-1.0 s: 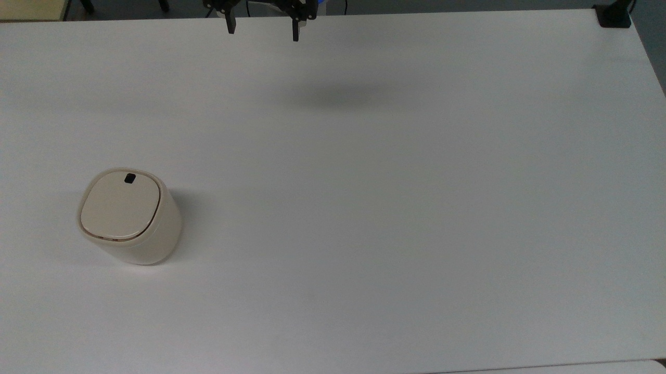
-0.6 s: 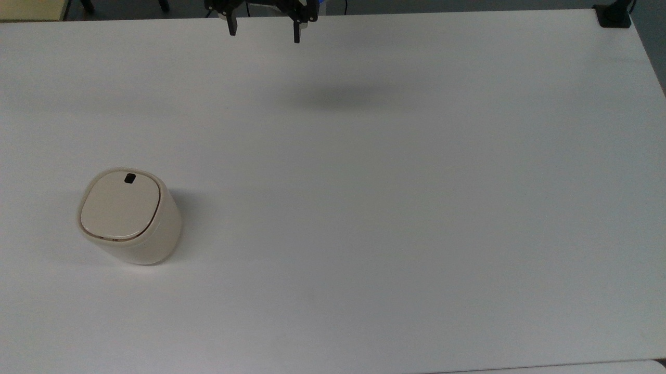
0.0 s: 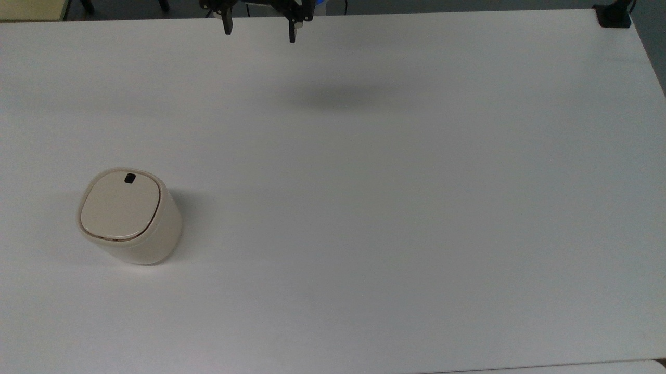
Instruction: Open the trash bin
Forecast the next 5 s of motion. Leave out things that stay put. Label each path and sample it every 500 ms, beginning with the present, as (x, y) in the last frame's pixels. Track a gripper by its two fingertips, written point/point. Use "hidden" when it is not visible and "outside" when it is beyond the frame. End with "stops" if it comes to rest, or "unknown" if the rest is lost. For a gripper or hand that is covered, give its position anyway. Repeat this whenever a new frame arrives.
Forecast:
gripper: (232, 33)/(291, 41) (203, 60)/(258, 67) (157, 126)/(165, 128) (126, 166)/(126, 166) (128, 179)/(128, 179) (126, 183)/(126, 183) (125, 184)/(125, 184) (104, 168)/(104, 169) (132, 104)/(133, 105) (224, 57)/(233, 60) (257, 32)/(309, 46)

